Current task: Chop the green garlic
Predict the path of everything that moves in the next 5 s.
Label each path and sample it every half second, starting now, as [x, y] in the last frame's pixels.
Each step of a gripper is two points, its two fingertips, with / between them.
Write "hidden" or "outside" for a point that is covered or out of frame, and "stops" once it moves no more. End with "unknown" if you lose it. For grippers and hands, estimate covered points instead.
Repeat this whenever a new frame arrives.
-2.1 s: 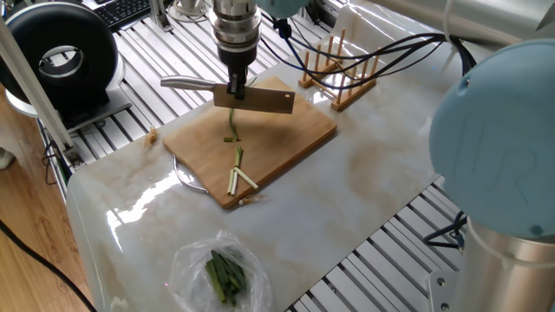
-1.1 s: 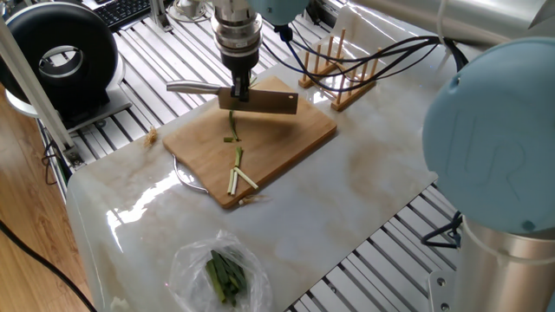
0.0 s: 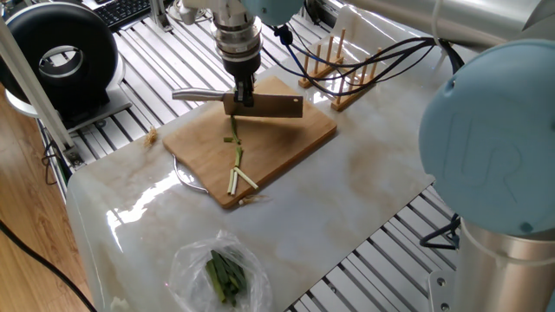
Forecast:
steel cleaver: [247, 102] [249, 104] [251, 107] [253, 107] [258, 106] [263, 107] [265, 106] [260, 104] [256, 101] [261, 101] [265, 101]
long leafy green garlic stalk: [235, 113] [236, 115] [238, 116] [239, 116] [244, 115] stops
gripper: [249, 105]/[249, 105] [251, 107]/[251, 107] [252, 110]/[252, 109] [254, 110]/[254, 110] [259, 108]/[259, 107] [265, 110]/[265, 109] [267, 109]/[268, 108] [260, 106]/[260, 106] [257, 104]/[258, 103] [262, 103]/[263, 103] [265, 103]/[265, 103]

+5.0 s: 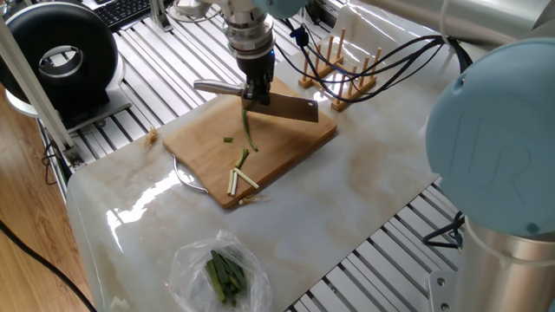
steel cleaver: [265, 101] [259, 95] [258, 94] [260, 94] [262, 94] [264, 94] [270, 96] [274, 98] [273, 96] [264, 96] [249, 106]
long leafy green garlic stalk: [247, 117] [247, 117] [247, 117] [248, 117] [250, 118] [251, 118] [256, 120] stops
gripper: [265, 103]/[266, 103] [261, 99]/[261, 99] [258, 97]/[259, 97] [258, 96]/[258, 96] [260, 96]/[260, 96] [265, 97]/[265, 96] [270, 98]/[270, 98] [274, 100]/[274, 99] [277, 98]/[277, 98] [266, 97]/[266, 97] [251, 108]/[251, 108]

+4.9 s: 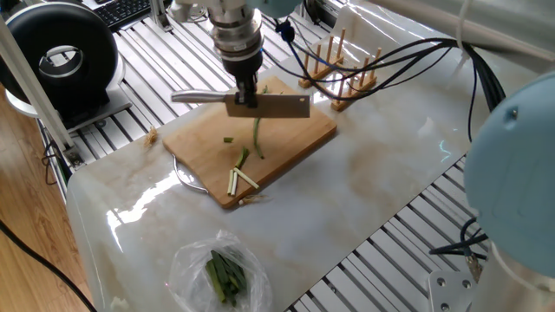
steel cleaver: [251, 104] [244, 112] [243, 113] [251, 113] [254, 116] stops
gripper: [254, 106]/[254, 105] [246, 115]/[247, 115] [246, 115]/[246, 115] [253, 116]/[253, 116] [256, 119]/[256, 118] stops

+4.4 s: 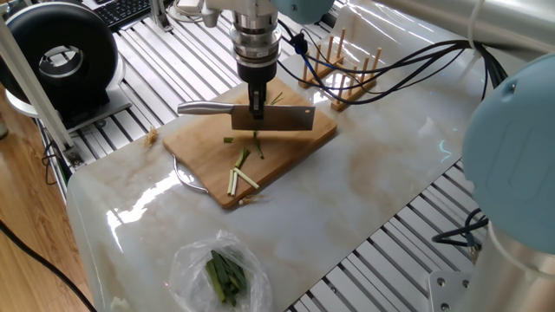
long leafy green garlic stalk: [258, 120] [257, 121] [255, 121] [253, 121] [252, 121] [252, 121] [252, 121] [252, 121] [251, 120] [249, 122] [247, 123]

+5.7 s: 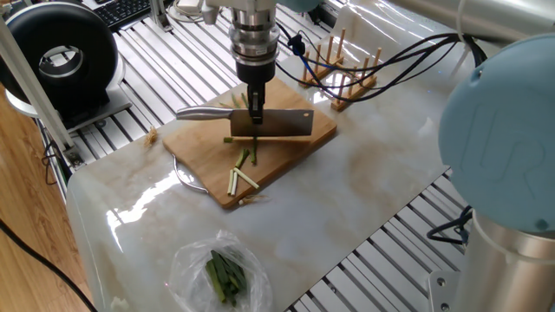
steel cleaver: [255, 120] [256, 121] [260, 119] [263, 115] [265, 110] [260, 107] [255, 101] [257, 96] [257, 94] [251, 92] [250, 93]
gripper: [257, 123]/[257, 122] [257, 126]/[257, 126] [261, 121]/[261, 121] [264, 120]/[264, 120] [266, 112]/[266, 112] [260, 109]/[260, 109] [254, 104]/[254, 103] [255, 99]/[256, 98] [254, 96]/[254, 95] [250, 94]/[250, 94] [247, 95]/[248, 95]

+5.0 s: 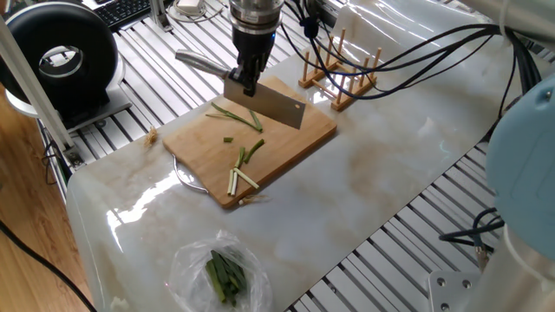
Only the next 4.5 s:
steel cleaver: [250, 93] [245, 96] [227, 92] [205, 86] [194, 81] [189, 72] [193, 74] [195, 74] [195, 71] [194, 68]
gripper: [248, 95]/[248, 94] [245, 98]/[246, 98] [223, 93]/[223, 92] [203, 88]/[203, 88] [193, 83]/[193, 82] [189, 76]/[189, 75] [192, 78]/[192, 78] [195, 78]/[196, 78] [195, 75]/[195, 75] [194, 73]/[195, 72]

